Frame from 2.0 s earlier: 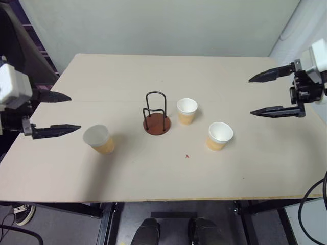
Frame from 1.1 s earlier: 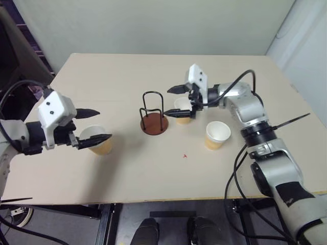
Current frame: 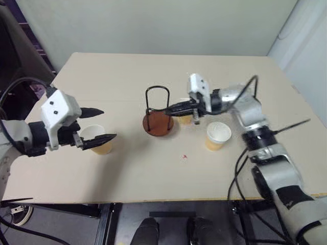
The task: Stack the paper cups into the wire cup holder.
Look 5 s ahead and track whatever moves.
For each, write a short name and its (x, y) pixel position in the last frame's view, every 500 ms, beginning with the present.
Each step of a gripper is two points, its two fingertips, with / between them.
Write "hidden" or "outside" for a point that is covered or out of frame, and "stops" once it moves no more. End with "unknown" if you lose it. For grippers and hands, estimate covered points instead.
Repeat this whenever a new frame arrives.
wire cup holder with wooden base: (158, 114) (179, 150) (181, 154) (181, 154) (181, 154) (181, 154) (180, 154) (178, 154) (181, 156) (179, 155) (176, 154)
tan and white paper cup: (218, 136) (213, 133) (215, 134) (215, 129) (215, 124) (209, 109) (191, 135) (180, 150) (183, 153) (180, 152) (177, 151)
tan and white paper cup: (185, 111) (180, 110) (182, 110) (182, 110) (182, 110) (181, 110) (181, 110) (179, 110) (182, 109) (187, 107) (194, 105)
left gripper: (104, 112)/(117, 135) (125, 129)/(130, 155) (128, 129)/(133, 155) (128, 126)/(134, 152) (128, 124)/(134, 150) (126, 123)/(132, 149) (126, 125)/(132, 151) (126, 117)/(134, 141) (134, 104)/(148, 122) (127, 115)/(137, 137) (117, 129)/(121, 156)
right gripper: (165, 109)/(165, 113) (190, 145)/(191, 149) (197, 140)/(207, 167) (209, 130)/(216, 149) (215, 125)/(216, 136) (217, 105)/(215, 115) (197, 110)/(204, 132) (180, 91)/(186, 118) (180, 104)/(181, 122) (191, 105)/(189, 118) (206, 103)/(199, 114)

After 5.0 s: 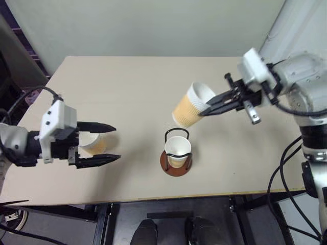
wire cup holder with wooden base: (176, 154) (176, 154) (177, 154) (178, 154) (178, 154) (178, 154) (180, 154) (181, 154) (184, 155) (182, 154) (179, 154)
tan and white paper cup: (177, 151) (177, 151) (178, 151) (179, 152) (179, 152) (179, 151) (181, 151) (183, 152) (186, 153) (184, 152) (181, 152)
tan and white paper cup: (194, 105) (184, 132) (178, 148) (179, 149) (179, 149) (180, 149) (182, 149) (183, 149) (186, 150) (184, 150) (181, 150)
tan and white paper cup: (90, 140) (90, 139) (90, 139) (90, 139) (91, 139) (100, 131) (143, 113) (182, 128) (188, 146) (185, 146) (182, 146)
left gripper: (117, 129)/(121, 156) (113, 126)/(119, 152) (97, 123)/(104, 148) (77, 139)/(81, 164) (90, 138)/(93, 157) (99, 134)/(101, 137) (136, 117)/(138, 122) (172, 125)/(170, 135) (182, 127)/(171, 151) (151, 133)/(145, 159) (110, 148)/(112, 171)
right gripper: (206, 103)/(199, 114) (191, 116)/(196, 138) (180, 112)/(190, 143) (179, 96)/(183, 124) (180, 100)/(183, 127) (187, 104)/(190, 132) (213, 111)/(218, 140) (233, 108)/(233, 135) (236, 107)/(234, 135) (238, 115)/(239, 140) (244, 126)/(246, 147)

